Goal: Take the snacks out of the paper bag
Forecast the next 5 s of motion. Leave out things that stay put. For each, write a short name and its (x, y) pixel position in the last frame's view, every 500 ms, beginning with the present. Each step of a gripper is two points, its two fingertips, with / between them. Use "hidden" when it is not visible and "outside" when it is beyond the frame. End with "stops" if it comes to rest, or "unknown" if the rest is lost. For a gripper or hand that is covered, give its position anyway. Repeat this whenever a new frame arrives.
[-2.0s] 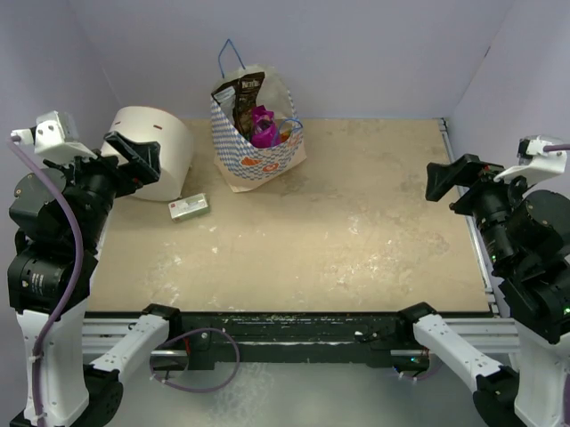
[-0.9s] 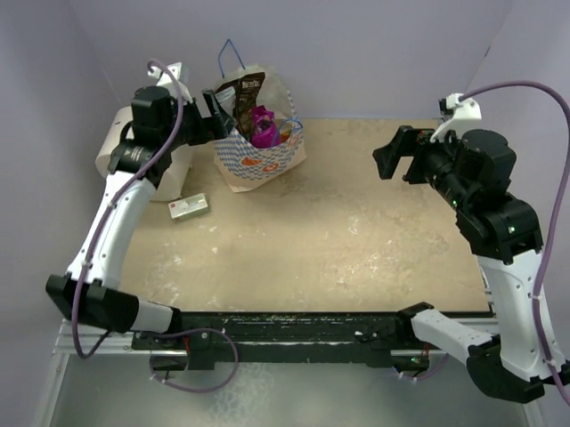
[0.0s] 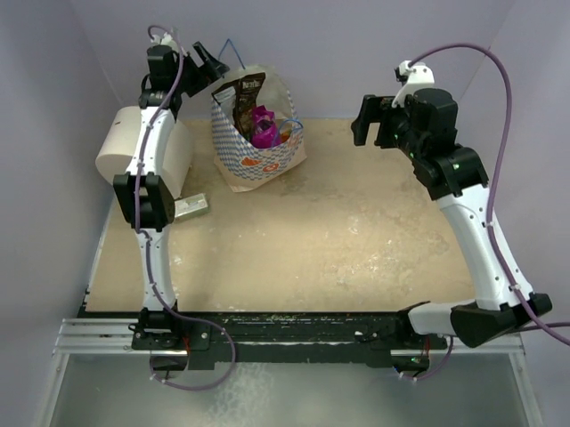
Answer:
blue checkered paper bag: (257, 132) (257, 132) (258, 132) (258, 132) (258, 132) (257, 132) (256, 132) (257, 132) (257, 136) (263, 161) (261, 189)
brown chip bag: (240, 107) (240, 107) (240, 107) (243, 109) (243, 109) (242, 109) (242, 109) (243, 111) (245, 118) (254, 149) (249, 179)
green chip bag: hidden hidden hidden (248, 141) (248, 141) (248, 141) (248, 141) (249, 143) (249, 148) (249, 181) (240, 208)
purple snack bag: (264, 128) (264, 128) (264, 129) (267, 132) (267, 133) (267, 133) (267, 133) (268, 134) (270, 139) (275, 175) (267, 208)
red snack bag: hidden hidden hidden hidden hidden hidden hidden hidden hidden (250, 201) (239, 226)
orange snack packet: (284, 135) (284, 135) (285, 136) (286, 138) (287, 139) (287, 139) (287, 139) (287, 140) (290, 144) (294, 171) hidden
robot's left gripper: (209, 81)/(227, 68) (223, 75)/(232, 63) (227, 63)/(229, 61) (229, 62)/(229, 62) (232, 65)/(232, 65) (232, 67)/(232, 67) (233, 68)/(233, 68) (234, 69)/(234, 69) (233, 71)/(233, 71) (247, 91)/(247, 91) (245, 118)/(245, 118)
robot's right gripper: (354, 124)/(391, 121) (352, 108)/(389, 106) (354, 110)/(392, 108) (320, 117)/(350, 112) (305, 147)/(325, 126) (293, 161)/(304, 129) (302, 172)/(313, 137) (294, 150)/(304, 125) (291, 140)/(291, 139) (283, 182)/(283, 182) (263, 226)/(263, 225)

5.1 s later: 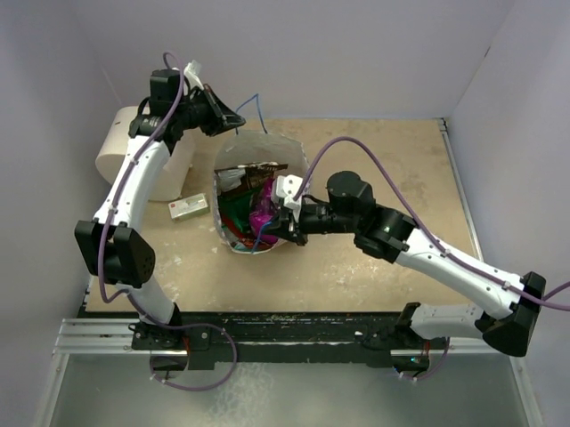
brown chip bag: (248, 182) (244, 186) (248, 174) (248, 172) (248, 172) (248, 173) (245, 170) (254, 152) (301, 158) (370, 233) (350, 245)
robot's left gripper: (244, 120)/(244, 120) (242, 123)/(242, 123) (233, 109)/(245, 100) (207, 101)/(230, 88) (194, 152)/(219, 139) (192, 182)/(219, 170) (188, 183)/(216, 173) (191, 185)/(218, 175) (196, 193)/(220, 181) stops
robot's right gripper: (259, 230)/(259, 230) (240, 238)/(240, 234) (283, 239)/(296, 196) (295, 159)/(319, 124) (263, 165)/(276, 136) (253, 160)/(259, 136) (251, 152)/(251, 152) (251, 121)/(252, 121) (347, 106)/(347, 106) (359, 211)/(359, 211) (347, 240)/(347, 240)

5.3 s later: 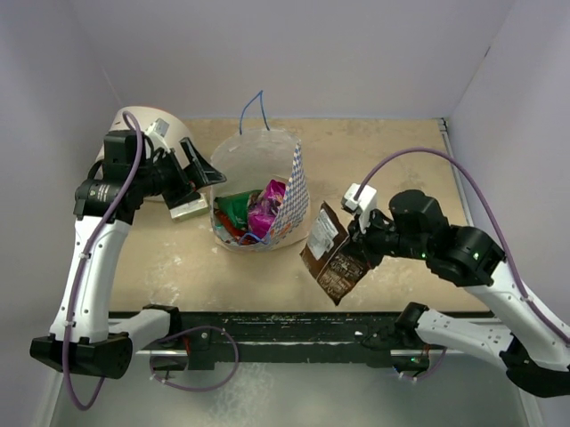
blue checkered paper bag: (260, 192) (260, 192) (260, 192) (260, 192) (260, 192) (260, 192) (260, 192) (261, 191) (260, 198) (259, 208) (258, 216)
brown chip bag: (338, 253) (327, 258) (336, 244) (343, 234) stops
purple snack bag: (265, 209) (265, 209) (265, 209) (265, 209) (265, 209) (265, 209) (265, 209) (265, 209) (266, 216) (268, 225) (269, 233)
red snack bag: (232, 226) (232, 226) (232, 226) (232, 226) (232, 226) (232, 226) (232, 226) (232, 226) (234, 230) (237, 236) (239, 242)
robot's left gripper: (202, 193)/(225, 177) (203, 187)/(226, 173) (207, 179)/(230, 165) (204, 164)/(229, 151) (200, 164)/(225, 152) (209, 125)/(232, 118) (245, 112)/(257, 109) (265, 98)/(266, 98) (266, 100)/(266, 100) (266, 117)/(266, 117) (263, 123)/(263, 123)
robot's right gripper: (340, 248)/(340, 248) (319, 249)/(319, 249) (346, 222)/(346, 222) (378, 181)/(395, 170) (348, 153)/(377, 147) (333, 164)/(359, 167) (338, 154)/(366, 156) (342, 158)/(373, 157) (324, 177)/(350, 160) (288, 214)/(296, 187) (240, 228)/(246, 207)

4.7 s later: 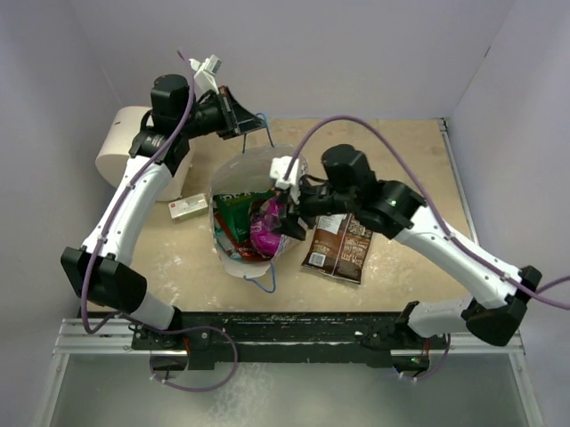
blue checkered paper bag: (258, 211) (258, 218) (259, 215) (258, 216) (256, 228) (256, 218) (256, 214) stops
green chip bag: (240, 214) (238, 219) (238, 219) (241, 217) (241, 209) (243, 208) (277, 178) (327, 153) (359, 191) (349, 201) (353, 219)
purple snack bag: (268, 228) (270, 236) (272, 233) (272, 233) (274, 246) (272, 236) (272, 231) stops
robot's left gripper: (266, 122)/(266, 122) (263, 124)/(263, 124) (262, 128)/(262, 128) (262, 129)/(262, 129) (260, 127)/(260, 127) (259, 125)/(259, 125) (255, 125)/(255, 125) (253, 124)/(253, 124) (250, 125)/(250, 125) (250, 126)/(250, 126) (245, 126)/(245, 126)
robot's right gripper: (270, 229)/(274, 203) (238, 223)/(244, 210) (229, 235)/(238, 222) (232, 237)/(236, 232) (233, 215)/(233, 215) (245, 197)/(245, 197) (262, 169)/(262, 169) (360, 127)/(360, 127) (372, 167)/(372, 167) (366, 187)/(366, 187) (335, 219)/(335, 219)

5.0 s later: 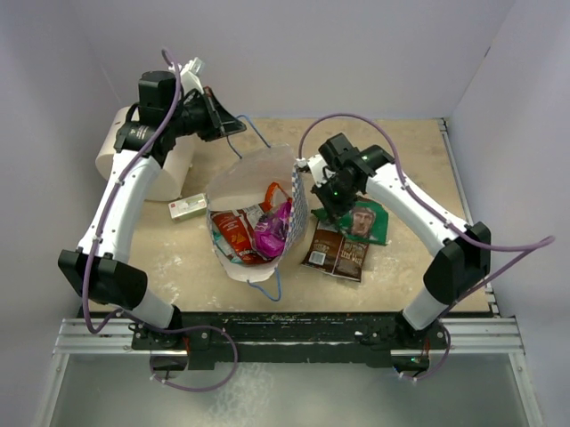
brown chip bag: (342, 236) (343, 235) (344, 234) (344, 234) (344, 234) (348, 233) (353, 235) (356, 239) (362, 244) (368, 246) (367, 246)
green chip bag: (354, 220) (337, 244) (334, 246) (334, 246) (336, 242) (340, 236) (341, 233) (342, 239) (349, 245) stops
robot's right gripper: (331, 221)/(331, 221) (299, 238)/(309, 237) (351, 186)/(366, 193) (360, 216)/(372, 222) (359, 219)/(361, 220) (370, 209)/(370, 210) (371, 199)/(371, 199) (379, 231)/(379, 231) (385, 244)/(386, 244) (387, 227)/(411, 246) (386, 234)/(402, 258)

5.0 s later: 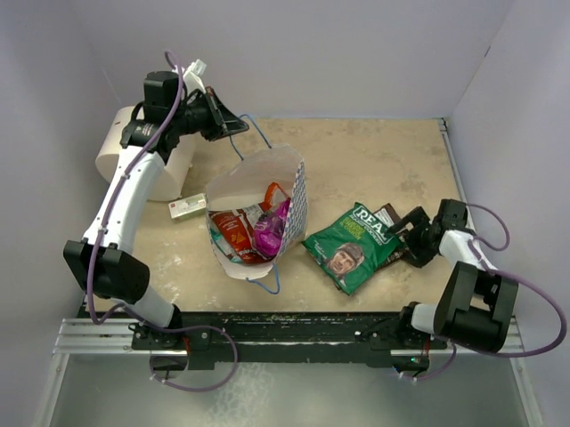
brown chip bag: (367, 246) (347, 235) (347, 235) (352, 238) (362, 245) (365, 247) stops
green chip bag: (353, 247) (339, 241) (339, 241) (342, 239) (347, 233) (347, 235) (349, 236) (350, 237) (355, 241) (360, 250) (362, 253)
robot's right gripper: (385, 233)/(401, 256) (370, 211)/(388, 226) (375, 205)/(386, 212) (369, 215)/(372, 218) (389, 205)/(389, 206) (390, 224)/(396, 229) (354, 190)/(371, 187) (356, 206)/(357, 205) (368, 198)/(368, 198) (383, 212)/(401, 213) (328, 176)/(346, 165)

